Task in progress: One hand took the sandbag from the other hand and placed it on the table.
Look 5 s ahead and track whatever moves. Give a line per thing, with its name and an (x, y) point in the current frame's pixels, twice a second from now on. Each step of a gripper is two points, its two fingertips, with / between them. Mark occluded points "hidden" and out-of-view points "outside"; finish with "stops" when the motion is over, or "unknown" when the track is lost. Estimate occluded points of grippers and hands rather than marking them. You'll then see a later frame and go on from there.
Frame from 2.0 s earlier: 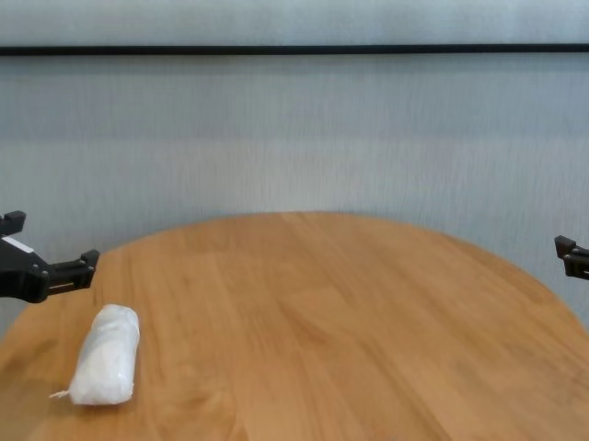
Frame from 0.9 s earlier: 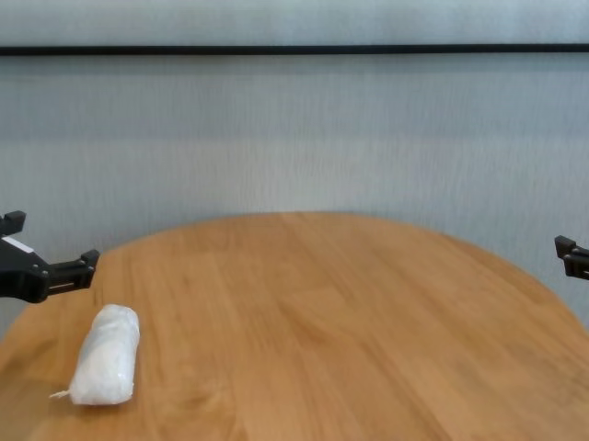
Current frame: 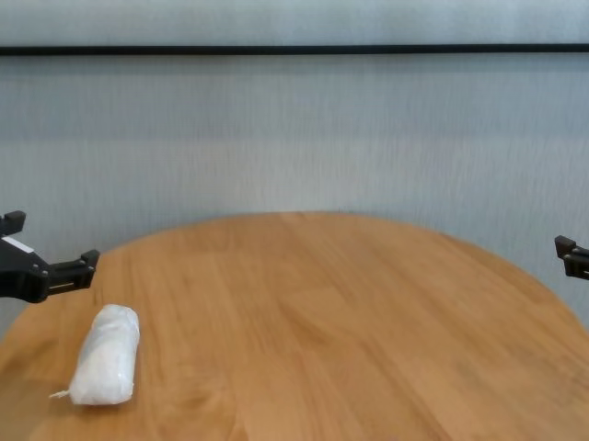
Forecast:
left gripper: (21, 219)/(95, 257) (21, 219)/(95, 257) (21, 219)/(95, 257) (26, 219)/(97, 258) (30, 224)/(100, 256) (34, 236)/(103, 259) (44, 275)/(114, 297) (58, 293)/(127, 318) (71, 311)/(140, 338) (77, 326)/(145, 355) (70, 335)/(138, 365)

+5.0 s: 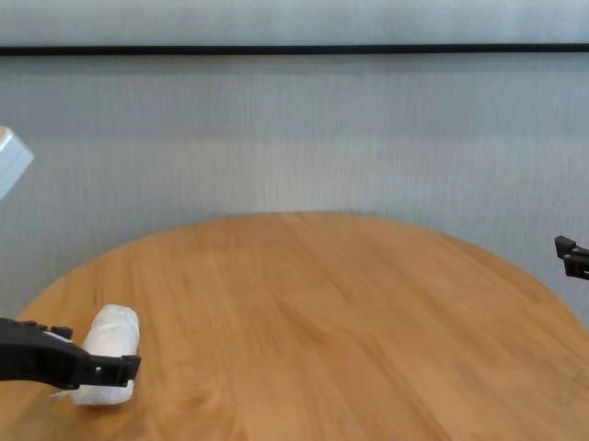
white plastic-wrapped sandbag: (107, 356) (107, 356) (107, 356) (106, 354) (105, 352) (104, 350) (101, 349) (99, 349) stops
left gripper: (70, 335)/(138, 365) (64, 339)/(132, 370) (65, 344)/(132, 374) (66, 345)/(132, 376) (67, 346)/(132, 379) (66, 348)/(131, 381) (63, 348)/(128, 383) (59, 349)/(124, 385) (57, 351)/(121, 387) (58, 351)/(122, 387) (64, 351)/(128, 386)

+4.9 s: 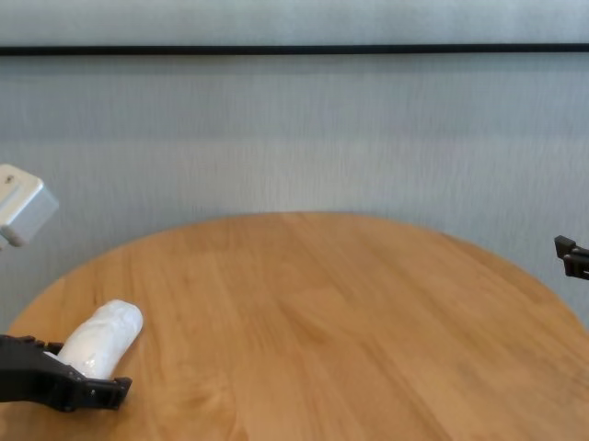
white plastic-wrapped sandbag: (97, 347) (97, 347) (98, 346) (108, 344) (112, 344) (112, 344) (112, 344) (112, 344) (111, 339) (141, 325) (185, 285)
left gripper: (63, 351)/(128, 386) (65, 352)/(127, 385) (66, 353)/(126, 385) (74, 357)/(120, 382) (77, 359)/(117, 381) (77, 359)/(117, 381) (77, 359)/(117, 381) (77, 359)/(117, 381) (76, 355)/(116, 377) (104, 340)/(143, 364) (141, 298)/(181, 329)

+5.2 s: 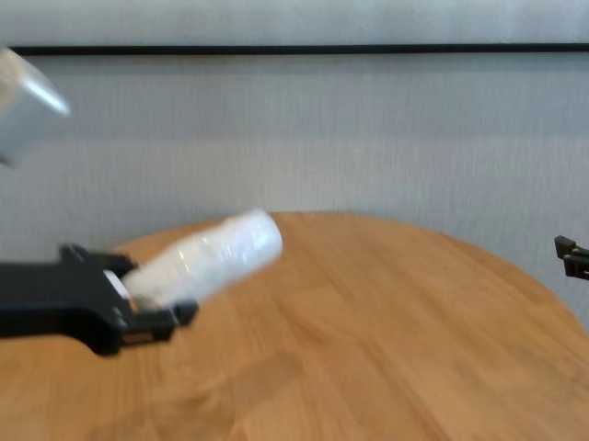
white plastic-wrapped sandbag: (202, 263) (207, 214) (222, 191) (251, 206) (268, 216) stops
left gripper: (152, 277)/(194, 311) (152, 228)/(196, 272) (163, 205)/(207, 255) (189, 217)/(229, 271) (204, 226)/(241, 282) stops
right gripper: (559, 244)/(587, 206) (559, 244)/(587, 206) (559, 244)/(587, 206) (559, 244)/(587, 206) (553, 242)/(586, 202) (493, 219)/(560, 159) (469, 223)/(535, 132) (468, 233)/(529, 113) (439, 258)/(487, 124) (405, 263)/(438, 124) (400, 250)/(427, 112)

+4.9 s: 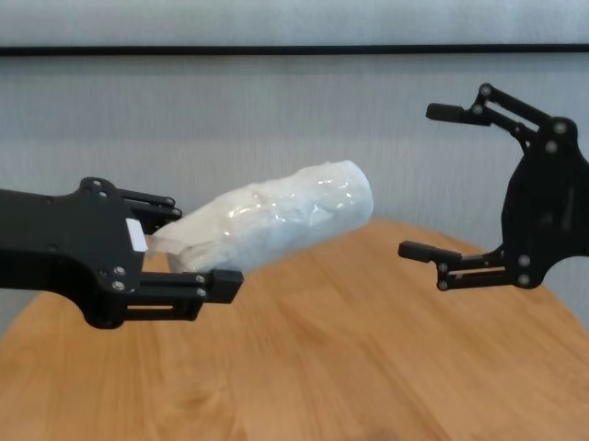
right gripper: (401, 249)/(430, 111) (394, 254)/(416, 117) (383, 258)/(399, 121) (370, 261)/(380, 126) (352, 276)/(356, 149) (330, 266)/(334, 141) (321, 264)/(325, 139) (317, 259)/(323, 135) (311, 258)/(318, 134) (308, 255)/(315, 130) (305, 252)/(312, 127)

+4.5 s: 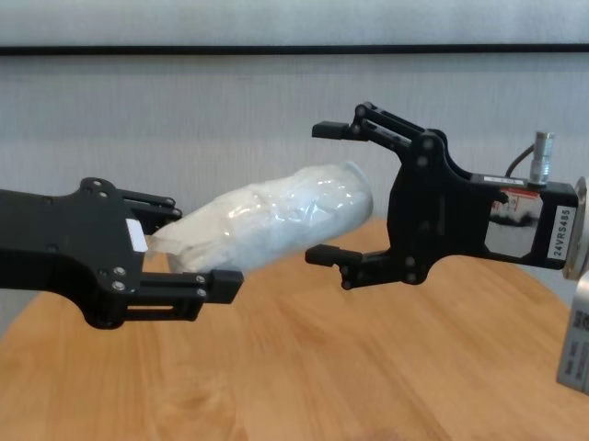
right gripper: (308, 255)/(315, 130) (305, 252)/(312, 127) (301, 249)/(310, 123) (301, 250)/(310, 124) (301, 251)/(309, 126) (299, 242)/(306, 138) (296, 229)/(305, 154) (296, 220)/(305, 166) stops

